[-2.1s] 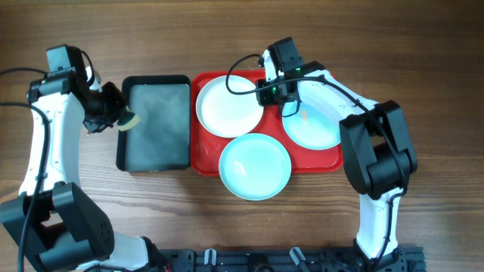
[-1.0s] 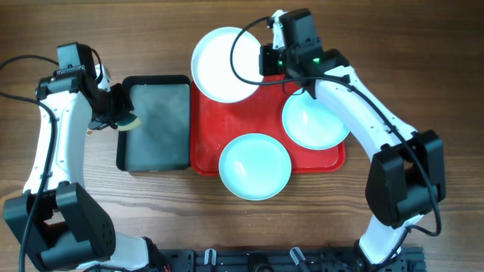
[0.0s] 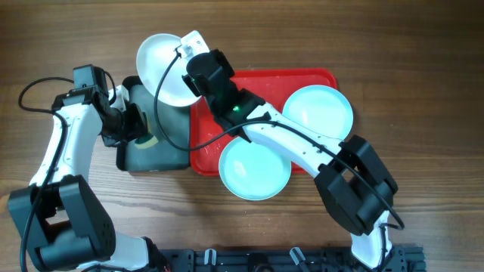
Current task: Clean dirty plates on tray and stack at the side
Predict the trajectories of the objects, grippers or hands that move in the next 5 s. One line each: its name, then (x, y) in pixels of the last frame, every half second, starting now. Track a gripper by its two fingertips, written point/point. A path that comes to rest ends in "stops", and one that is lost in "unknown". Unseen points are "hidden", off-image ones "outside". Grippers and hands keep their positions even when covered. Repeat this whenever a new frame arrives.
white plate: (171, 70) (150, 68) (150, 68) (149, 68) (154, 67) (181, 66) (263, 47) (336, 55) (381, 78) stops
robot's right gripper: (196, 51)/(196, 51) (168, 48)/(169, 48) (159, 52)/(159, 52) (159, 52)/(159, 52) (162, 50)/(162, 50) (203, 38)/(203, 38) (293, 24)/(294, 24) (423, 57)/(423, 57) (416, 86)/(416, 86) (404, 82)/(423, 93) (365, 53)/(391, 56)

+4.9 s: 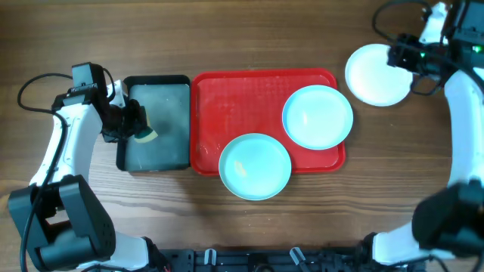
mint green plate: (255, 166) (255, 166) (255, 166) (254, 166) (253, 166) (254, 166) (249, 141) (246, 122) stops
robot's right gripper: (387, 49)/(413, 56) (297, 105)/(318, 101) (284, 150)/(295, 148) (284, 156)/(291, 154) (284, 157)/(289, 156) (285, 158)/(289, 157) (277, 129)/(278, 129) (279, 113)/(279, 113) (268, 106)/(282, 104) (268, 95)/(282, 89) (268, 103)/(274, 100)

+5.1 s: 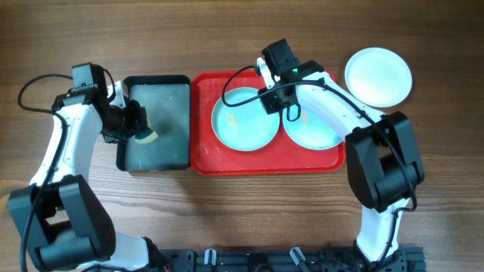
mint green plate: (245, 119) (245, 119) (245, 119) (239, 114) (234, 110) stops
yellow-green sponge: (145, 134) (145, 134) (145, 134) (145, 133) (144, 125) (181, 95) (206, 97) (209, 99) (211, 105) (214, 111) (216, 113)
robot's left gripper: (144, 127)/(144, 127) (144, 127)/(144, 127) (144, 127)/(144, 127) (144, 127)/(144, 127) (142, 119)/(142, 119) (177, 89)/(178, 88) (207, 90)/(207, 90) (210, 93)/(210, 93) (212, 94)/(212, 94) (217, 106)/(217, 106) (217, 106)/(218, 106)
robot's right gripper: (269, 102)/(275, 100) (273, 109)/(278, 107) (273, 110)/(278, 108) (265, 106)/(265, 105) (258, 103)/(274, 101) (261, 93)/(274, 92) (268, 108)/(273, 108) (268, 106)/(270, 106) (265, 108)/(266, 108) stops

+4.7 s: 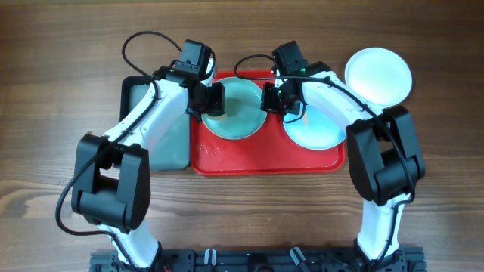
yellow-green sponge: (216, 113) (216, 113) (217, 116) (226, 118) (217, 116) (212, 118) (216, 119) (230, 117) (227, 107) (176, 125) (156, 134)
robot's left gripper: (218, 105)/(218, 105) (216, 105)/(216, 105) (217, 112)/(217, 112) (229, 117)/(229, 117) (218, 107)/(218, 107) (212, 111)/(212, 111) (215, 116)/(215, 116) (235, 116)/(235, 116) (226, 101)/(226, 101) (154, 113)/(154, 113) (157, 128)/(157, 128)

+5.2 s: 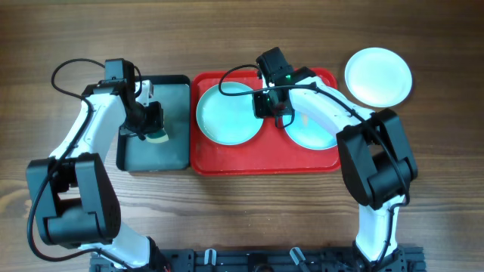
mint green plate: (230, 113) (230, 113) (230, 113) (230, 113) (230, 114) (230, 114) (229, 114) (230, 106) (215, 89) (182, 76) (166, 70)
yellow-green sponge: (157, 135) (197, 115) (211, 116) (220, 121) (232, 110) (165, 118) (135, 130) (141, 134) (144, 134) stops
robot's left gripper: (158, 128)/(158, 128) (197, 108)/(197, 108) (212, 110)/(212, 110) (218, 117)/(218, 117) (242, 116)/(242, 116) (136, 111)/(136, 111) (135, 129)/(135, 129) (140, 124)/(140, 123) (144, 123)/(144, 123) (142, 131)/(142, 131) (142, 131)/(142, 130)
robot's right gripper: (260, 111)/(262, 111) (261, 111)/(262, 111) (261, 111)/(261, 111) (261, 111)/(261, 111) (260, 111)/(262, 111) (256, 111)/(266, 110) (259, 111)/(263, 110) (261, 110)/(262, 110) (251, 69)/(252, 69) (205, 54)/(205, 54) (169, 42)/(169, 42)

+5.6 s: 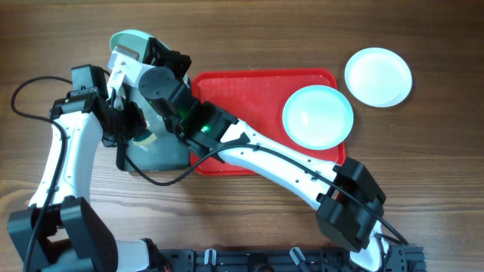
mint green plate: (147, 62) (159, 80) (175, 88) (270, 38) (393, 63) (387, 69) (381, 74) stops
light blue plate: (318, 117) (318, 117) (318, 117) (318, 117) (318, 117) (318, 117) (318, 117) (288, 121) (245, 128) (225, 135) (226, 133)
robot's right gripper: (150, 39)/(151, 39) (151, 40)/(151, 39) (195, 58)/(195, 58) (311, 26)/(311, 26) (434, 68)/(434, 68) (421, 82)/(423, 83) (352, 98)/(369, 103) (347, 118)/(347, 118) (266, 123)/(266, 123) (255, 121)/(255, 121) (261, 115)/(261, 114)

